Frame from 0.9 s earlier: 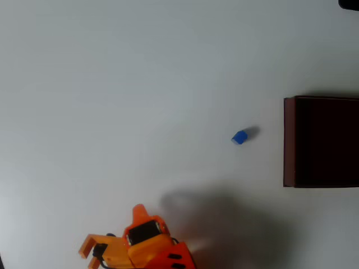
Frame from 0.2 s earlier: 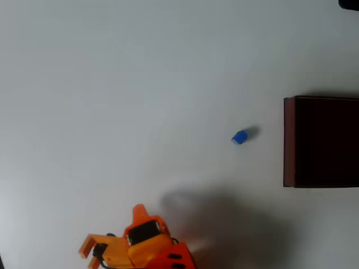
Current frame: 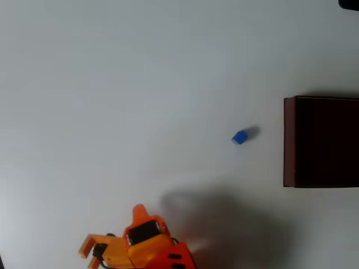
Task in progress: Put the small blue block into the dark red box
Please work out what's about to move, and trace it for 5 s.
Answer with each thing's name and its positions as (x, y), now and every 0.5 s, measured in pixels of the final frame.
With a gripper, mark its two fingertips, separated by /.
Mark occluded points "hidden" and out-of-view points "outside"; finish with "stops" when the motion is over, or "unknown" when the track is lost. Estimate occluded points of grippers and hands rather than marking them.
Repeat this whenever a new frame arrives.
gripper: (143, 211)/(143, 211) (144, 202)/(144, 202) (188, 189)/(191, 186) (216, 177)/(237, 176) (229, 155)/(255, 170) (232, 138)/(257, 158) (222, 133)/(246, 153) (222, 133)/(245, 152) (230, 130)/(250, 146) (238, 140)/(241, 142) (297, 121)/(301, 121)

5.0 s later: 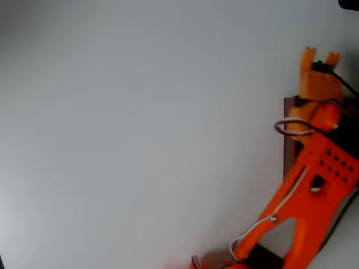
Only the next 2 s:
gripper: (297, 121)/(301, 121) (331, 145)/(340, 144) (313, 143)/(324, 137) (238, 187)/(239, 187) (160, 203)/(160, 203)

